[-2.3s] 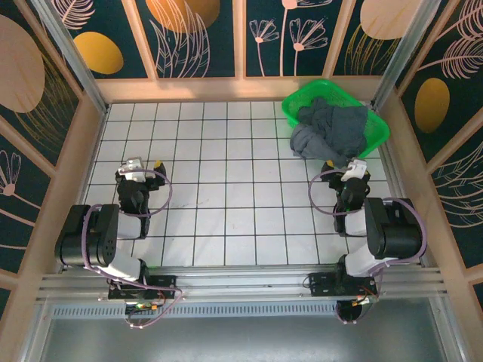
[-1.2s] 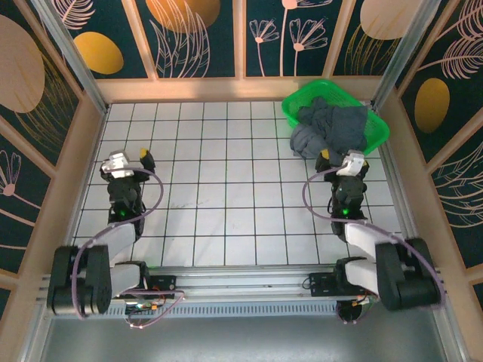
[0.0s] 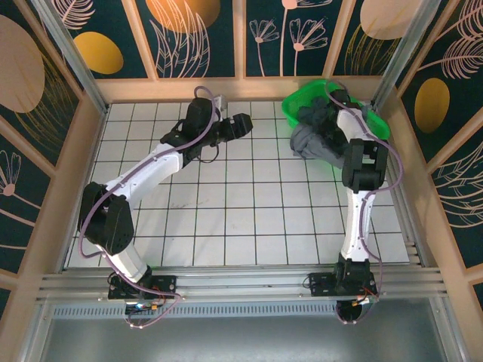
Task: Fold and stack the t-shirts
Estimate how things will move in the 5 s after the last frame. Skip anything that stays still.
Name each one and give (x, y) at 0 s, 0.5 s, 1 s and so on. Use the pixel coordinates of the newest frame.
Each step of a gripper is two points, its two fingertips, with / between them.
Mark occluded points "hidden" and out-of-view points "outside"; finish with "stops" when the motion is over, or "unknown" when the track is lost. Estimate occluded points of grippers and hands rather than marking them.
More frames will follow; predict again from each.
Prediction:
dark grey t-shirt: (329, 133) (329, 111) (267, 125) (217, 154) (211, 183) (214, 183) (212, 181) (208, 179) (206, 179) (206, 179) (200, 178)
robot's left gripper: (232, 128)/(249, 122) (227, 129)/(244, 123) (186, 132)/(207, 119) (144, 144)/(167, 127) (172, 215)/(190, 200) (188, 210)/(188, 210) (168, 170)/(168, 170) (176, 116)/(180, 112) (174, 184)/(182, 174) (192, 223)/(196, 204) (204, 208)/(204, 208)
robot's right gripper: (327, 134)/(337, 142) (343, 87)/(344, 87) (296, 32)/(296, 32) (236, 143)/(236, 143) (241, 171)/(255, 173) (244, 155)/(258, 156) (256, 188)/(256, 188) (241, 187)/(248, 187) (249, 175)/(259, 176) stops

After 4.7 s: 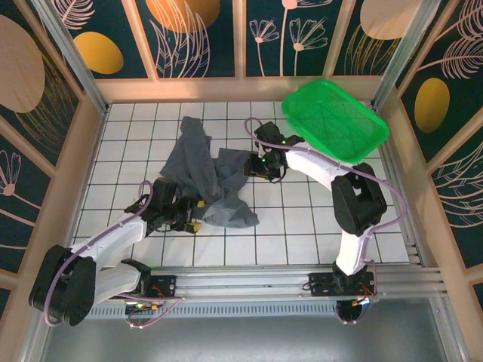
dark grey t-shirt: (206, 179) (196, 177) (184, 177) (183, 177) (183, 177) (186, 170) (218, 160) (216, 164) (220, 167) stops
robot's left gripper: (200, 222)/(202, 206) (184, 195)/(184, 195) (133, 176)/(134, 175) (133, 176)/(133, 176) (134, 177)/(134, 177) (130, 170)/(131, 169) (118, 147)/(119, 147) (120, 155)/(120, 155) (133, 159)/(133, 159) (138, 162)/(138, 162) (139, 167)/(140, 167)
robot's right gripper: (248, 174)/(257, 176) (249, 173)/(259, 175) (243, 169)/(253, 173) (240, 177)/(253, 182) (243, 181)/(256, 188) (254, 162)/(255, 162) (283, 125)/(283, 126) (286, 122)/(286, 122) (276, 143)/(291, 149) (263, 202)/(279, 200) (266, 197)/(268, 197)

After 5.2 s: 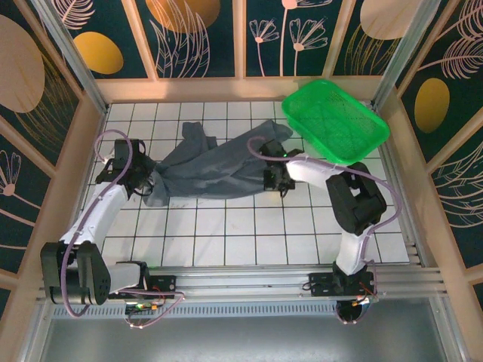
dark grey t-shirt: (221, 166) (224, 140) (228, 113) (226, 97) (205, 124) (195, 104) (194, 113) (202, 164) (202, 167) (205, 168) (209, 168)
green plastic basket: (335, 122) (340, 122) (345, 122) (349, 121) stops
robot's left gripper: (145, 167)/(146, 166) (179, 161)/(179, 160) (175, 121)/(175, 121) (79, 62)/(79, 61) (85, 41)/(85, 41) (89, 37)/(89, 37) (118, 152)/(118, 150) (148, 208)/(156, 193) (152, 253)/(161, 239) (156, 246)/(163, 234) (168, 251)/(179, 241)
robot's right gripper: (276, 187)/(276, 187) (302, 136)/(303, 136) (293, 112)/(294, 112) (343, 35)/(343, 35) (317, 25)/(317, 25) (307, 25)/(307, 25) (317, 117)/(318, 118) (291, 171)/(304, 178) (281, 176)/(292, 180) (267, 158)/(274, 161) (277, 153)/(288, 158)

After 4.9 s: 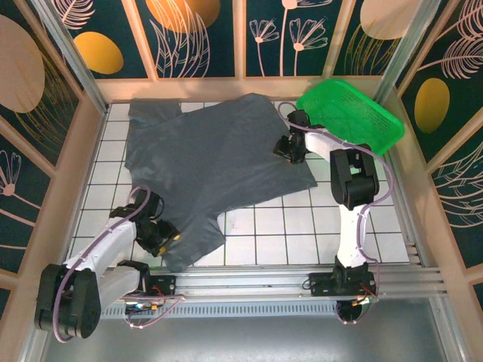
dark grey t-shirt: (209, 168) (209, 166) (209, 164) (209, 164) (210, 166) (215, 169) (216, 165) (217, 160) (217, 154) stops
robot's left gripper: (164, 249)/(175, 238) (183, 243)/(183, 243) (169, 221)/(170, 221) (165, 226)/(165, 226) (163, 231)/(163, 231) (162, 231)/(162, 231) (155, 186)/(156, 185) (153, 174)/(153, 174) (154, 168)/(154, 168) (152, 164)/(160, 159) (146, 189)/(150, 185)
robot's right gripper: (278, 153)/(288, 158) (283, 153)/(295, 158) (301, 180)/(312, 186) (307, 183)/(317, 188) (316, 195)/(317, 195) (316, 204)/(316, 204) (307, 163)/(307, 163) (302, 150)/(302, 150) (300, 148)/(300, 148) (295, 145)/(301, 149) (296, 154)/(301, 157)

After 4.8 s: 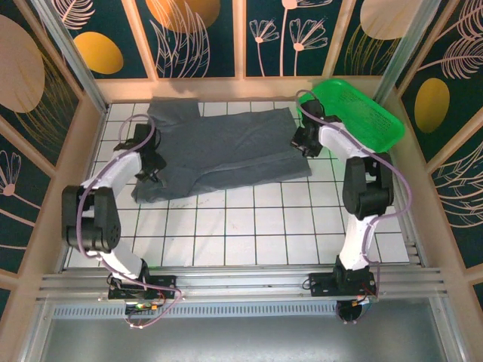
dark grey t-shirt: (217, 153) (217, 153) (217, 166) (217, 171) stops
robot's left gripper: (146, 174)/(156, 166) (144, 190)/(145, 189) (136, 207)/(139, 203) (151, 206)/(164, 193) (156, 204)/(161, 200) (150, 192)/(150, 192) (144, 195)/(145, 194) (143, 194)/(144, 194) (143, 193)/(143, 193) (143, 192)/(143, 192) (147, 167)/(147, 167)
robot's right gripper: (296, 146)/(306, 151) (297, 166)/(301, 168) (307, 199)/(314, 203) (254, 174)/(266, 176) (223, 190)/(233, 189) (179, 213)/(188, 207) (174, 217)/(181, 208) (177, 214)/(179, 211) (177, 210)/(179, 208) (179, 208)/(179, 208) (190, 176)/(190, 176)

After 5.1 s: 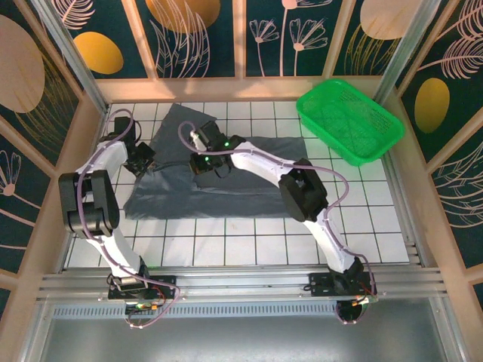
dark grey t-shirt: (217, 171) (217, 171) (217, 171) (217, 171) (217, 171) (217, 171) (214, 176) (212, 181) (210, 187) (209, 192) (209, 193)
robot's left gripper: (149, 164)/(149, 164) (148, 163)/(159, 146) (155, 191)/(160, 183) (154, 195)/(159, 187) (154, 194)/(158, 186) (154, 192)/(158, 184) (153, 194)/(158, 187) (144, 207)/(147, 201) (133, 226)/(135, 220) (132, 142)/(139, 133) (153, 132)/(160, 125)
robot's right gripper: (193, 167)/(194, 167) (200, 149)/(210, 148) (262, 177)/(265, 178) (294, 196)/(302, 200) (295, 180)/(302, 186) (298, 168)/(302, 174) (293, 193)/(297, 196) (290, 204)/(295, 207) (287, 216)/(293, 220) (286, 162)/(294, 166) (294, 151)/(303, 155)

